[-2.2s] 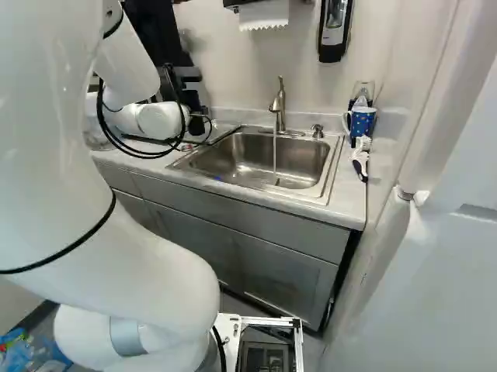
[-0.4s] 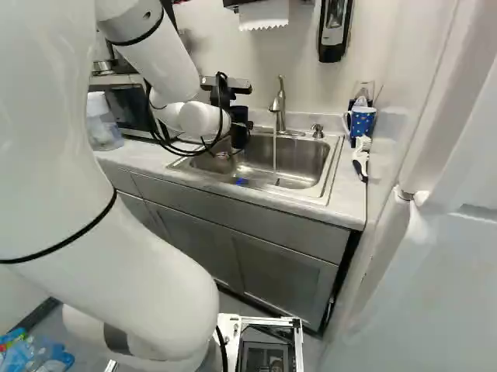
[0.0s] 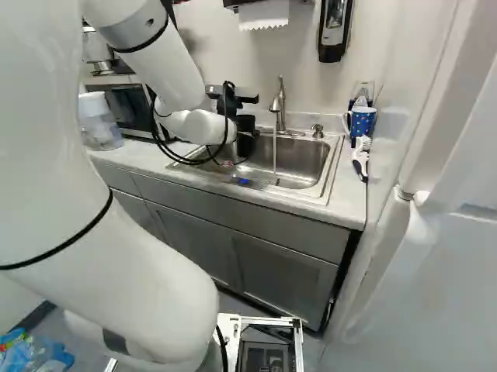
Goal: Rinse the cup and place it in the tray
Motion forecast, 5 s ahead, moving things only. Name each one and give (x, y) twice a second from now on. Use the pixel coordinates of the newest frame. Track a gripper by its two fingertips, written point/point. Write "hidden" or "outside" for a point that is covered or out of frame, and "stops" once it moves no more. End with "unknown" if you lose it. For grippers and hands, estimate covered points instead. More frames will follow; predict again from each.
dark blue cup: (245, 136) (256, 139) (268, 141) stops
black robot gripper: (238, 130)/(258, 134) (249, 133)/(270, 137) (261, 136)/(282, 140) stops

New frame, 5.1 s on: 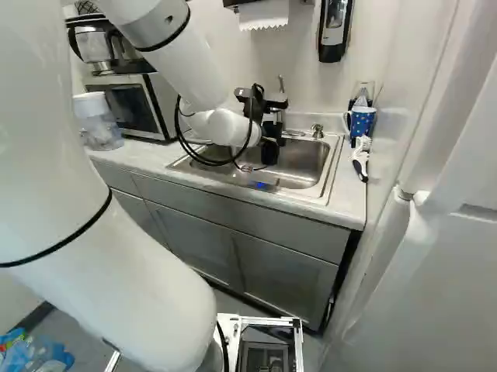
dark blue cup: (271, 143) (271, 143) (271, 143) (271, 143) (271, 143) (271, 143) (269, 143) (260, 143) (249, 142) (241, 135) (237, 125)
black robot gripper: (264, 138)/(284, 142) (264, 138)/(284, 142) (264, 138)/(284, 142) (264, 138)/(284, 142) (264, 138)/(284, 142) (264, 138)/(284, 142) (262, 138)/(282, 142) (253, 138)/(274, 142) (242, 137)/(263, 140) (234, 129)/(254, 132) (230, 120)/(250, 123)

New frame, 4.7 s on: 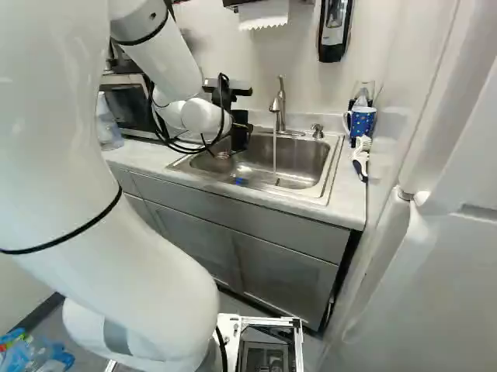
dark blue cup: (238, 130) (236, 122) (234, 115) (234, 112) (234, 111) (234, 109) (234, 107) stops
black robot gripper: (231, 125)/(252, 128) (229, 116)/(249, 119) (228, 109)/(248, 112) (228, 106)/(248, 110) (228, 104)/(247, 114) (230, 101)/(245, 117) (233, 99)/(243, 118) (235, 97)/(240, 119) (237, 97)/(237, 119) stops

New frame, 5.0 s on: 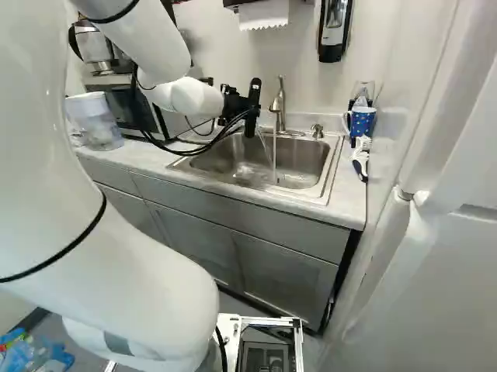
black robot gripper: (240, 97)/(235, 118) (240, 97)/(234, 118) (241, 97)/(233, 118) (240, 98)/(233, 118) (239, 97)/(236, 118) (237, 97)/(238, 119) (234, 98)/(241, 119) (231, 99)/(245, 118) (229, 102)/(246, 115) (228, 105)/(248, 112) (227, 107)/(248, 109)

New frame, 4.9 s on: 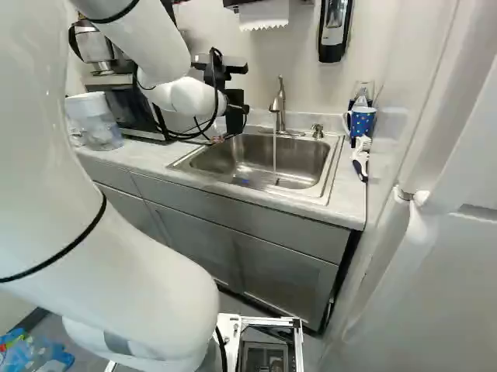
dark blue cup: (234, 112) (233, 111) (224, 101) (214, 99) (208, 104) (207, 111) (208, 117) (209, 120) stops
black robot gripper: (228, 107)/(248, 109) (227, 105)/(247, 109) (217, 95)/(238, 98) (207, 94)/(227, 96) (202, 99)/(222, 102) (201, 105)/(221, 108) (202, 111)/(222, 113) (201, 112)/(223, 115) (197, 108)/(226, 112) (194, 104)/(228, 108) (195, 95)/(229, 99)

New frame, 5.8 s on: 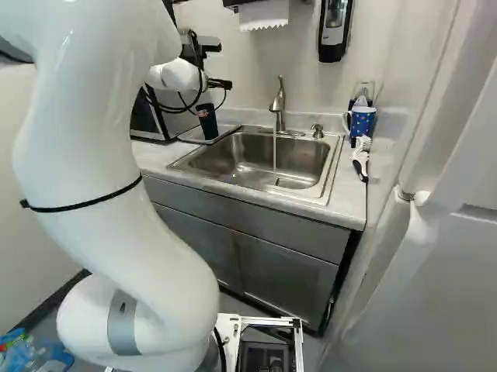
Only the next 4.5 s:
black robot gripper: (196, 82)/(231, 85) (203, 74)/(238, 77) (212, 69)/(247, 71) (223, 65)/(258, 67) (234, 61)/(268, 63) (245, 57)/(279, 59) (248, 58)/(281, 60) (251, 60)/(284, 62) stops

